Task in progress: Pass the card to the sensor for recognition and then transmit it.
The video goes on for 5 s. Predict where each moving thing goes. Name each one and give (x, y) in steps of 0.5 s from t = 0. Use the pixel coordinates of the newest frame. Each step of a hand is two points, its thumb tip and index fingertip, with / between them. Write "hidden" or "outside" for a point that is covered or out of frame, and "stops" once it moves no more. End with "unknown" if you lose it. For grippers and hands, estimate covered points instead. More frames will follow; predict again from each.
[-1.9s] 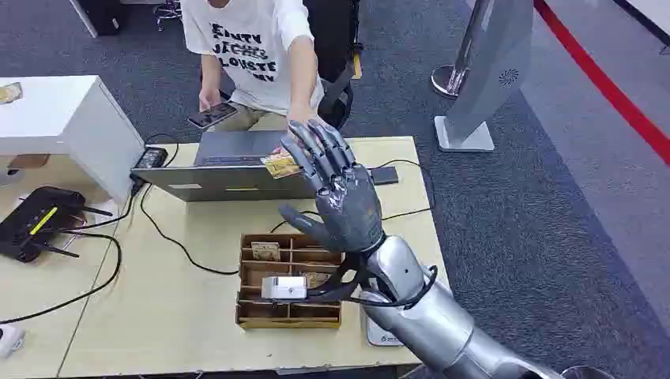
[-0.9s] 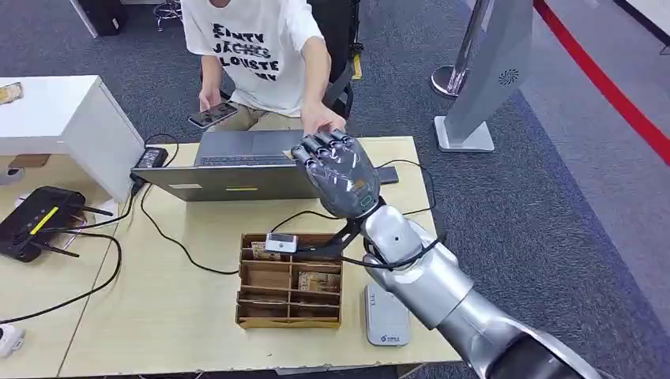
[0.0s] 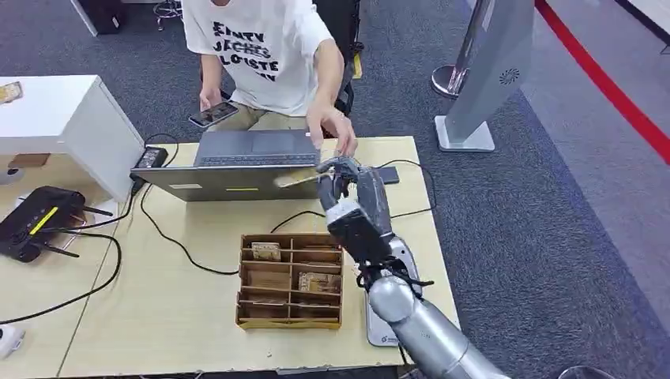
yellow printed card: (299, 176) (349, 208) (373, 237) (394, 259) (388, 283) (367, 289) (368, 267) (375, 258) (389, 252) (389, 290) (384, 310)
black smartphone: (214, 115) (214, 115) (215, 115) (216, 116) (217, 119) (216, 115) (207, 107) (199, 96) (195, 84) (194, 79) (201, 94)
robot hand: (323, 178)/(316, 169) (369, 204)/(359, 198) (398, 232)/(389, 225) (414, 255)/(404, 249) (406, 273)/(396, 269) (376, 277)/(367, 273) (371, 258)/(358, 251) (375, 250)/(361, 243) (387, 245)/(373, 238) (384, 281)/(370, 274) (377, 298)/(362, 295)
human hand on the left: (206, 108)/(226, 106) (205, 108)/(226, 106) (209, 109)/(227, 106) (210, 110)/(228, 107) (209, 112)/(228, 109) (208, 109)/(227, 105) (198, 99)/(217, 99) (194, 88)/(211, 90) (197, 82)/(208, 80) (180, 69)/(203, 75) (184, 87)/(209, 90)
human hand on the right: (317, 146)/(341, 153) (304, 109)/(308, 115) (295, 119)/(295, 126) (268, 122)/(265, 129) (256, 124)/(250, 130) (254, 125)/(248, 132) (238, 125)/(235, 132) (226, 125)/(223, 133) (214, 125)/(213, 133) (209, 125)/(207, 133) (227, 126)/(225, 134)

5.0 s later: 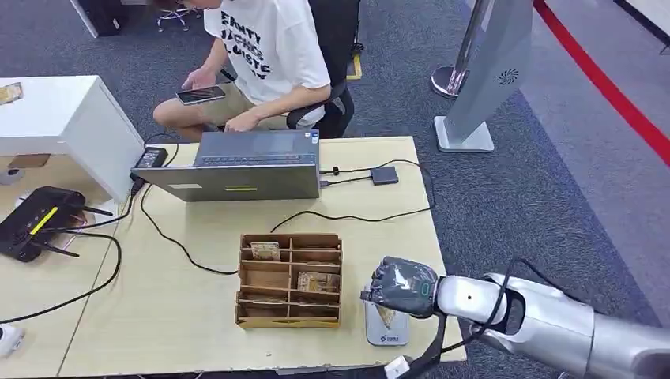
yellow printed card: (384, 310) (372, 313) (370, 297) (372, 288) (375, 294) (379, 307) (380, 318) (381, 318) (383, 319) (380, 325) (377, 331)
black smartphone: (201, 94) (223, 110) (223, 111) (212, 102) (201, 91) (196, 94) (210, 109) stops
robot hand: (377, 298)/(362, 295) (363, 303)/(347, 300) (362, 289)/(344, 286) (364, 281)/(347, 276) (366, 287)/(349, 283) (370, 299)/(353, 297) (365, 310)/(348, 309) (366, 309)/(348, 308) (368, 308)/(350, 306) (369, 311)/(352, 308) (371, 313)/(355, 309)
human hand on the left: (184, 87)/(209, 90) (208, 104)/(229, 101) (206, 105)/(228, 101) (193, 96)/(217, 95) (189, 83)/(210, 86) (186, 85)/(207, 88) (199, 103)/(218, 102) stops
human hand on the right: (227, 126)/(225, 134) (252, 126)/(248, 132) (255, 125)/(250, 132) (233, 125)/(227, 132) (222, 122)/(223, 130) (226, 115)/(228, 124) (263, 122)/(269, 141) (270, 121)/(276, 141) stops

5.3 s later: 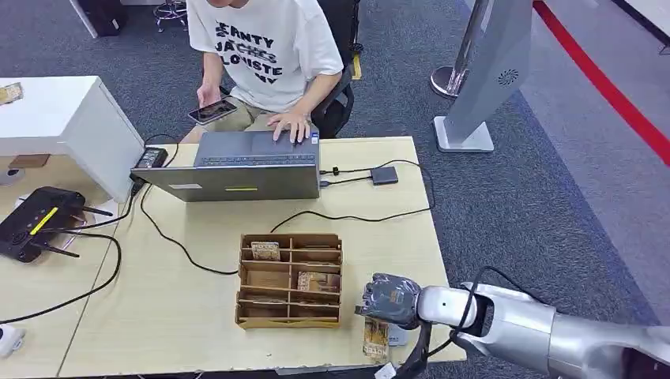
yellow printed card: (376, 335) (374, 325) (371, 296) (372, 261) (372, 231) (367, 197) (356, 169) (342, 150) (328, 134) (330, 130) (340, 140)
robot hand: (372, 314)/(356, 310) (372, 305)/(356, 299) (373, 278)/(359, 270) (376, 243)/(362, 235) (378, 214)/(365, 203) (376, 181)/(364, 168) (368, 153)/(358, 138) (357, 136)/(348, 120) (345, 122)/(337, 106) (345, 125)/(332, 104) (339, 161)/(338, 113)
human hand on the right: (268, 124)/(275, 139) (267, 121)/(273, 138) (248, 125)/(253, 142) (239, 132)/(245, 152) (270, 122)/(277, 141) (272, 122)/(279, 141) (278, 120)/(287, 134) (300, 131)/(308, 143) (326, 146)/(331, 157) (326, 134)/(332, 144) (337, 135)/(343, 144)

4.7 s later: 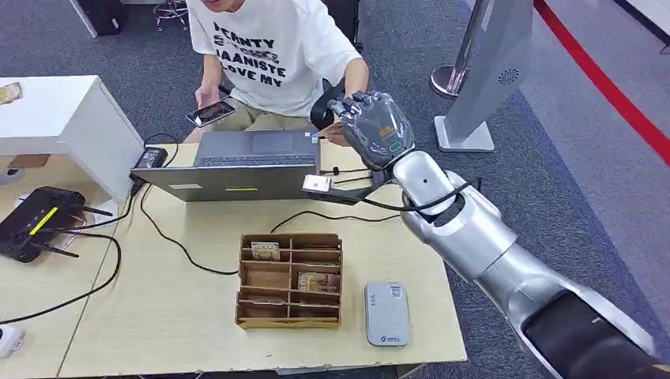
yellow printed card: (331, 129) (347, 147) (352, 152) stops
robot hand: (344, 126)/(330, 104) (336, 184)/(343, 119) (318, 258)/(333, 173) (305, 311)/(321, 217) (299, 315)/(314, 226) (306, 286)/(303, 265) (308, 282)/(301, 260) (308, 282)/(301, 258) (304, 278)/(299, 262) (304, 277)/(300, 259) (310, 273)/(306, 257)
human hand on the right: (327, 130)/(333, 138) (343, 138)/(350, 148) (350, 143)/(361, 149) (349, 143)/(359, 146) (298, 124)/(303, 135) (267, 117)/(271, 140) (266, 116)/(272, 139) (268, 119)/(274, 140) (266, 122)/(272, 142) (258, 107)/(262, 118) (251, 109)/(251, 118)

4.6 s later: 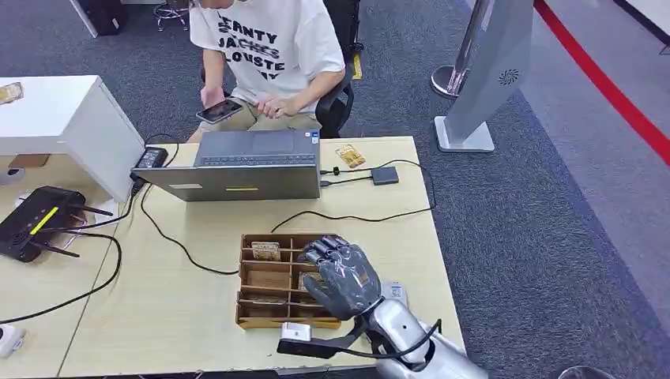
yellow printed card: hidden hidden (321, 248) (328, 253) (325, 243) (329, 245) (333, 249) (335, 247) (348, 233) (365, 209) (353, 174)
black smartphone: (220, 111) (220, 108) (221, 105) (226, 101) (237, 102) (241, 101) (233, 99) (227, 100) stops
robot hand: (305, 277)/(300, 258) (311, 272)/(307, 256) (317, 267)/(314, 255) (326, 268)/(323, 255) (329, 271)/(327, 246) (332, 264)/(330, 249) (333, 260)/(330, 250) (335, 253)/(333, 244) (351, 238)/(349, 229) (368, 213)/(365, 204) (354, 177)/(350, 167)
human hand on the left: (205, 106)/(226, 103) (211, 103)/(227, 100) (217, 100)/(229, 97) (221, 99)/(232, 91) (238, 86)/(230, 99) (239, 89)/(229, 102) (226, 93)/(230, 95) (217, 97)/(231, 90) stops
human hand on the right: (256, 103)/(260, 112) (249, 111)/(249, 119) (242, 119)/(239, 126) (239, 123)/(236, 130) (253, 124)/(249, 130) (256, 124)/(252, 130) (248, 124)/(251, 130) (242, 125)/(250, 130) (242, 125)/(249, 130) (241, 122)/(246, 129) (248, 112)/(254, 124)

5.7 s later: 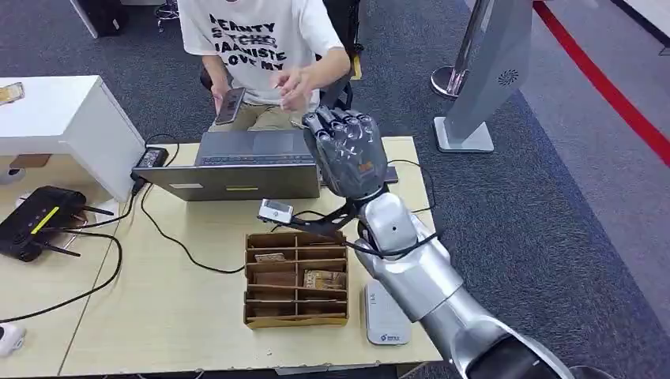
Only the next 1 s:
robot hand: (310, 132)/(305, 119) (313, 132)/(302, 108) (294, 168)/(294, 111)
human hand on the left: (223, 101)/(219, 113) (215, 104)/(222, 107) (210, 106)/(225, 103)
human hand on the right: (273, 84)/(284, 106) (306, 105)/(326, 110) (332, 120)/(347, 127)

